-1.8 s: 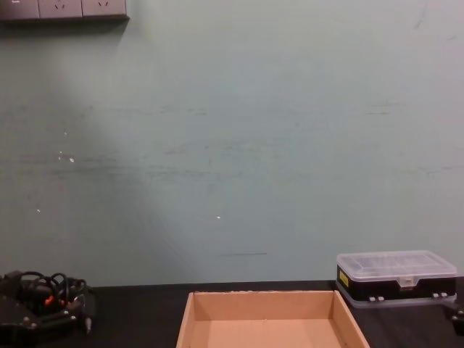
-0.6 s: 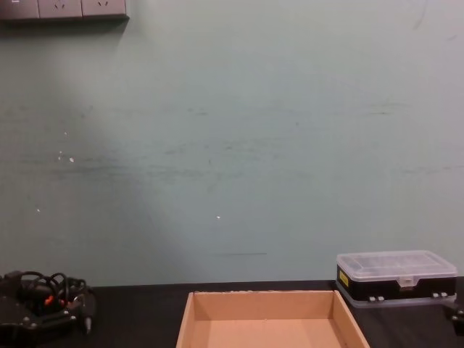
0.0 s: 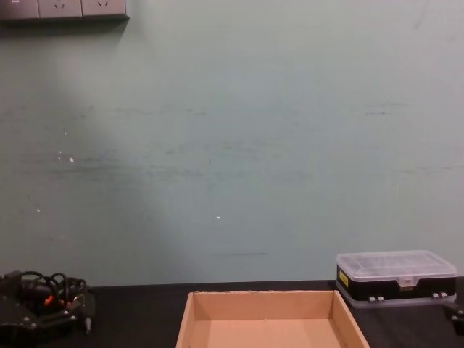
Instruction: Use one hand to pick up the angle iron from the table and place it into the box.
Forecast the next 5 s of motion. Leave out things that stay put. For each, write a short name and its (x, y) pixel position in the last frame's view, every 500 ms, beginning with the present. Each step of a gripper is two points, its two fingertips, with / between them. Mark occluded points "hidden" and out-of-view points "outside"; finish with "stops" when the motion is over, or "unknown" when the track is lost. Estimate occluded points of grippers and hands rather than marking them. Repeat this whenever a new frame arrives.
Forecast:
robot's right gripper: (449, 311)/outside (449, 310)/outside (446, 255)/outside (434, 274)/outside outside/(422, 344) outside outside outside outside outside outside

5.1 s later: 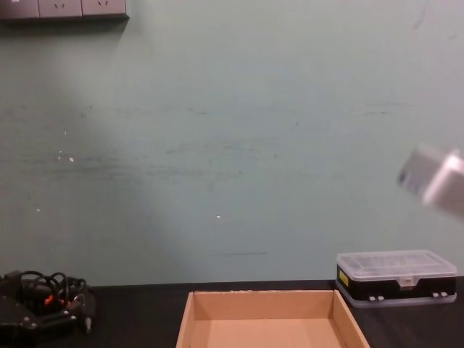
silver angle iron bracket: hidden hidden (320, 256) (302, 283) (301, 314) (296, 334) stops
robot's right gripper: outside (342, 296)/(342, 267) (300, 252)/(309, 233) (281, 285)/(292, 268) (283, 317)/(293, 299) (280, 327)/(298, 295) (297, 285)/(317, 243) (339, 315)/(334, 250) outside outside outside

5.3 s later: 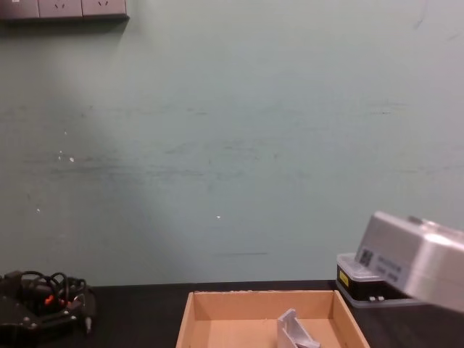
silver angle iron bracket: hidden hidden hidden hidden hidden (326, 304) (330, 305) (333, 316) (334, 337) (336, 347) (336, 347)
robot's right gripper: outside outside outside outside outside (332, 343)/(323, 307) (333, 311)/(334, 285) (339, 328)/(342, 304) outside/(338, 325) outside/(342, 313) (325, 311)/(331, 254)

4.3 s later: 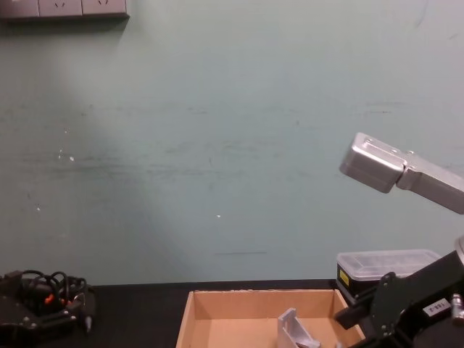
robot's right gripper: outside/(341, 324) (332, 326)/(342, 273) (312, 337)/(301, 264) outside outside outside outside outside outside outside outside

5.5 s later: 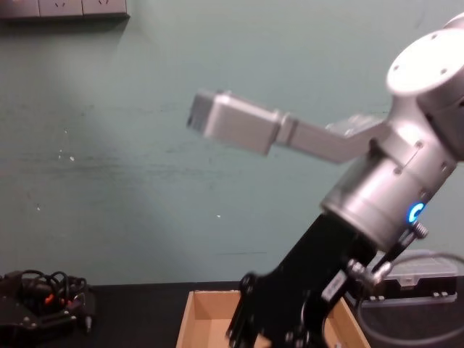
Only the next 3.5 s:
silver angle iron bracket: hidden (250, 321) (259, 325) (256, 339) (255, 345) stops
robot's right gripper: outside (253, 295)/(253, 290) (260, 309)/(262, 304) (259, 333)/(261, 329) outside/(260, 333) (254, 291)/(275, 255) (357, 256)/(395, 225) (418, 291)/outside

